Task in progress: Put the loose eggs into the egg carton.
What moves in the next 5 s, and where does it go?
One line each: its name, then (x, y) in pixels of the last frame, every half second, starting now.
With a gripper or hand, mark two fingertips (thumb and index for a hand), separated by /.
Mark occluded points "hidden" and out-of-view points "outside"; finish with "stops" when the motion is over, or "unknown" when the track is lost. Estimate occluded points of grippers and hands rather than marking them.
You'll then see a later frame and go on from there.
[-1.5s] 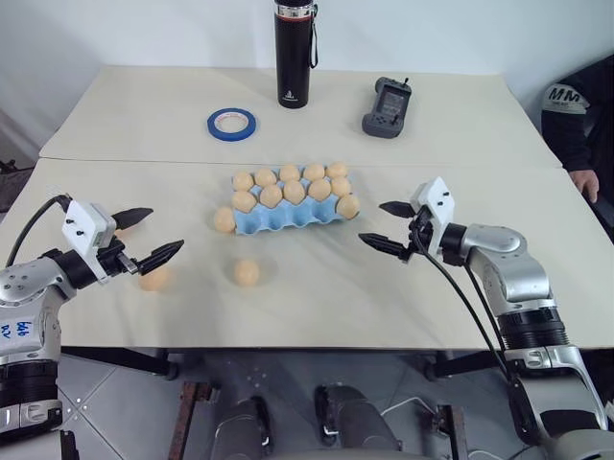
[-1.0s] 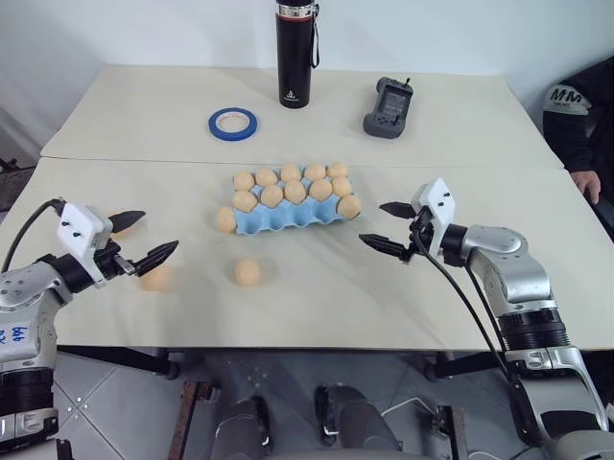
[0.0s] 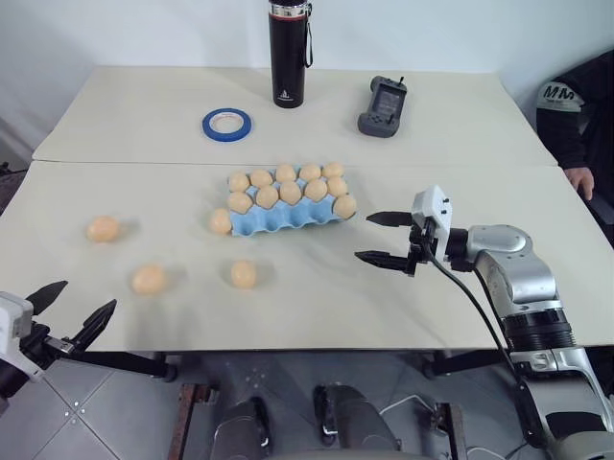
brown egg: (243, 274) (247, 273) (250, 272) (253, 274) (289, 225) (312, 202) (330, 191) (334, 206) stops
brown egg: (149, 280) (153, 277) (157, 275) (157, 275) (163, 271) stops
brown egg: (221, 221) (225, 220) (228, 219) (228, 219) (235, 218) (238, 218) (237, 217) (237, 217) hidden (235, 218) (235, 218)
brown egg: (103, 229) (108, 227) (113, 225) (113, 225) (121, 221) stops
left gripper: (67, 281)/(116, 300) (153, 262)/(193, 285) (239, 242)/(270, 269) (257, 259)/(275, 274) (285, 214)/(312, 225) (308, 190)/(333, 201) (327, 179)/(352, 192) (325, 164)/(356, 187) (286, 192)/(321, 220) (199, 252)/(234, 278) (128, 246)/(175, 258)
right gripper: (366, 218)/(354, 254) (368, 226)/(359, 264) (371, 235)/(364, 275) (375, 234)/(366, 273) (376, 232)/(366, 271) (388, 219)/(373, 257) (399, 215)/(379, 253) (399, 212)/(378, 248) (396, 209)/(376, 248) (390, 213)/(373, 250) (390, 211)/(373, 249)
human hand: (574, 191)/(588, 199) (579, 194)/(593, 202) (585, 196)/(599, 205) (585, 196)/(599, 205) (593, 201)/(606, 210) (596, 203)/(609, 212) (595, 202)/(609, 211) (595, 201)/(608, 211) stops

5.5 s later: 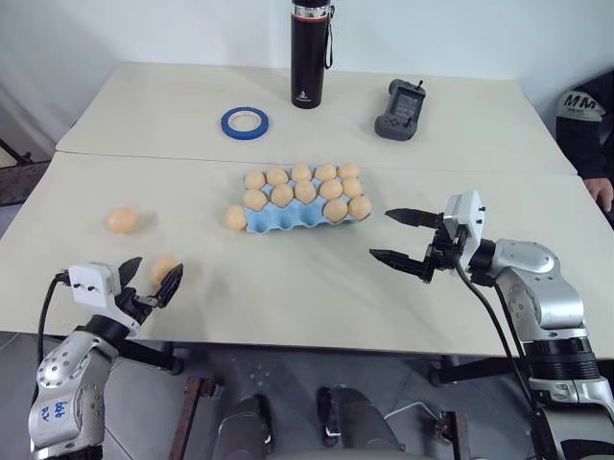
brown egg: (165, 270) (167, 270) (239, 237) (285, 202) (305, 202) (308, 211) stops
left gripper: (142, 257)/(182, 264) (168, 254)/(190, 260) (241, 221)/(262, 228) (284, 186)/(305, 194) (305, 176)/(329, 190) (283, 188)/(316, 208) (241, 212)/(277, 231) (207, 235)/(245, 249) (213, 195)/(255, 204) (215, 198)/(255, 203) (213, 208)/(251, 210)
right gripper: (385, 213)/(369, 251) (385, 213)/(369, 250) (385, 211)/(370, 249) (394, 214)/(376, 250) (398, 212)/(379, 249) stops

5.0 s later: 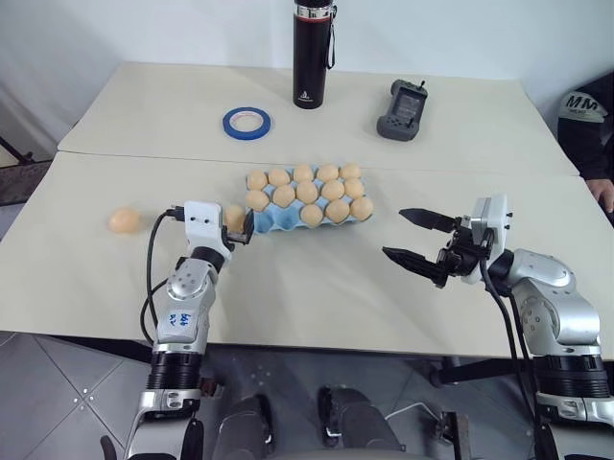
brown egg: (234, 218) (231, 218) (231, 218) (240, 211) (248, 204) (267, 186) (283, 201) (286, 216) stops
left gripper: (213, 208)/(251, 210) (213, 208)/(251, 210) (207, 215)/(244, 215) (221, 205)/(254, 206) (235, 195)/(264, 198) (256, 177)/(284, 180) (275, 182)/(304, 191) (257, 200)/(292, 218) (188, 238)/(226, 255) (128, 247)/(172, 257) (116, 226)/(160, 230)

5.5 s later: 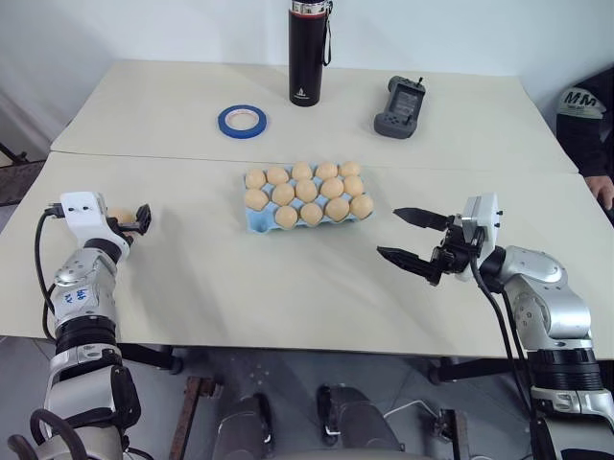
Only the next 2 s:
brown egg: (119, 220) (166, 203) (219, 197) (237, 207) (255, 217)
left gripper: (104, 205)/(147, 204) (161, 189)/(192, 194) (220, 181)/(241, 194) (219, 178)/(243, 196) (218, 174)/(245, 199)

